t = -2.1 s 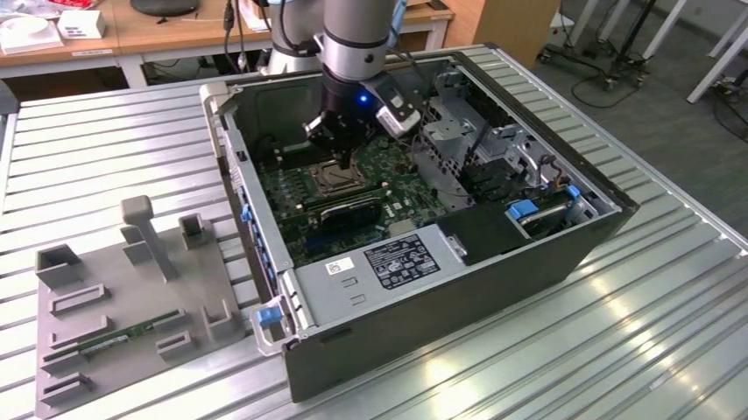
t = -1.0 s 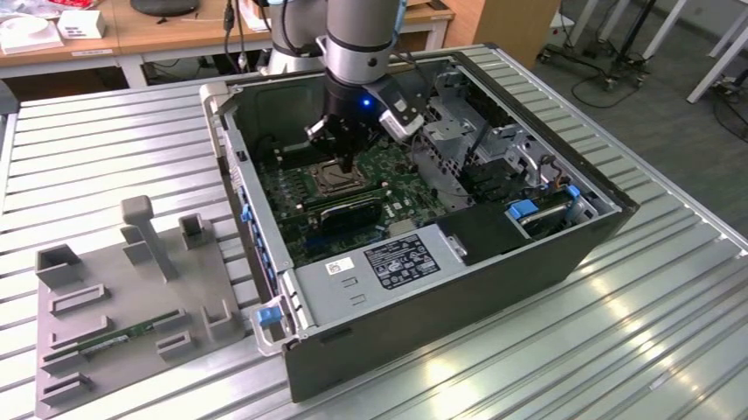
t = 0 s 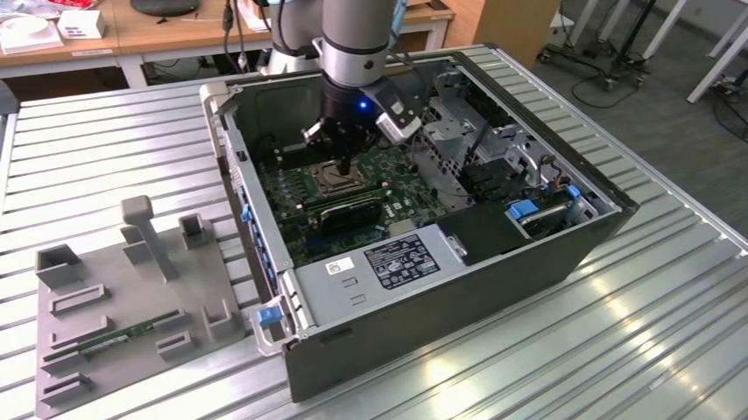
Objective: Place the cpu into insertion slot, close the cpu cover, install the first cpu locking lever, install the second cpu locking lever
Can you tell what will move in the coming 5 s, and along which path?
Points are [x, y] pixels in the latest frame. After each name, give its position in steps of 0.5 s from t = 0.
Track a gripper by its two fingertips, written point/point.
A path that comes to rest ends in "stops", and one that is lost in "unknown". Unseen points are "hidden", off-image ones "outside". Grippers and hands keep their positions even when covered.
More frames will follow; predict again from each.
metal cpu locking lever: [354, 174] [352, 175] [350, 176] [349, 176] [348, 177] [348, 178] [347, 179] [346, 180] stops
gripper: [344, 176]/[344, 176] [341, 177]/[341, 177] [338, 178]/[338, 178] [335, 180]/[335, 180] [334, 181]/[333, 181] [334, 181]/[333, 181] [333, 182]/[333, 182] [333, 184]/[333, 184] [333, 186]/[332, 186] [331, 189]/[331, 189] [328, 194]/[328, 194]

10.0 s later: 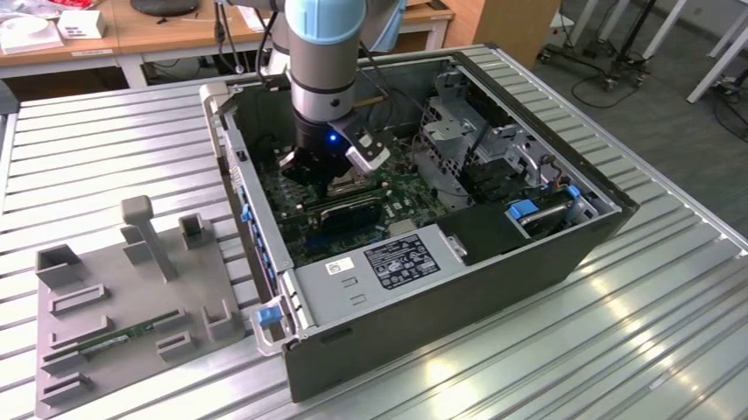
gripper: [323, 198]/[322, 198] [322, 197]/[322, 197] [322, 198]/[322, 198] [322, 198]/[322, 198] [322, 199]/[322, 199] [322, 199]/[322, 199] [322, 197]/[322, 197] [322, 194]/[322, 194] [322, 190]/[322, 190] [322, 182]/[322, 182] [322, 177]/[322, 178]

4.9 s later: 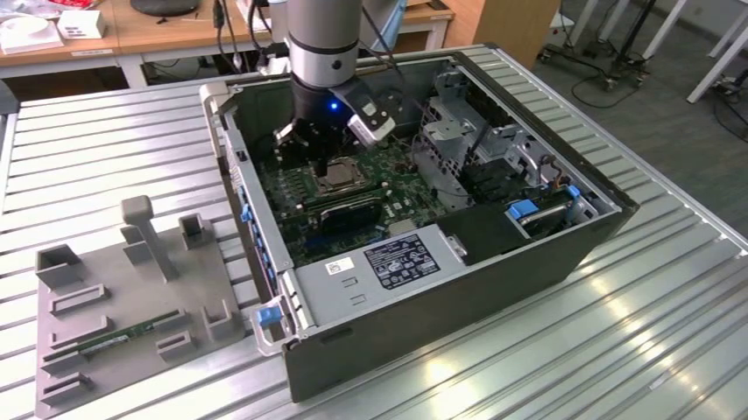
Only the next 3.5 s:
gripper: [322, 178]/[322, 178] [324, 177]/[323, 177] [334, 174]/[334, 175] [344, 172]/[344, 172] [346, 169]/[346, 169] [344, 164]/[343, 164] stops

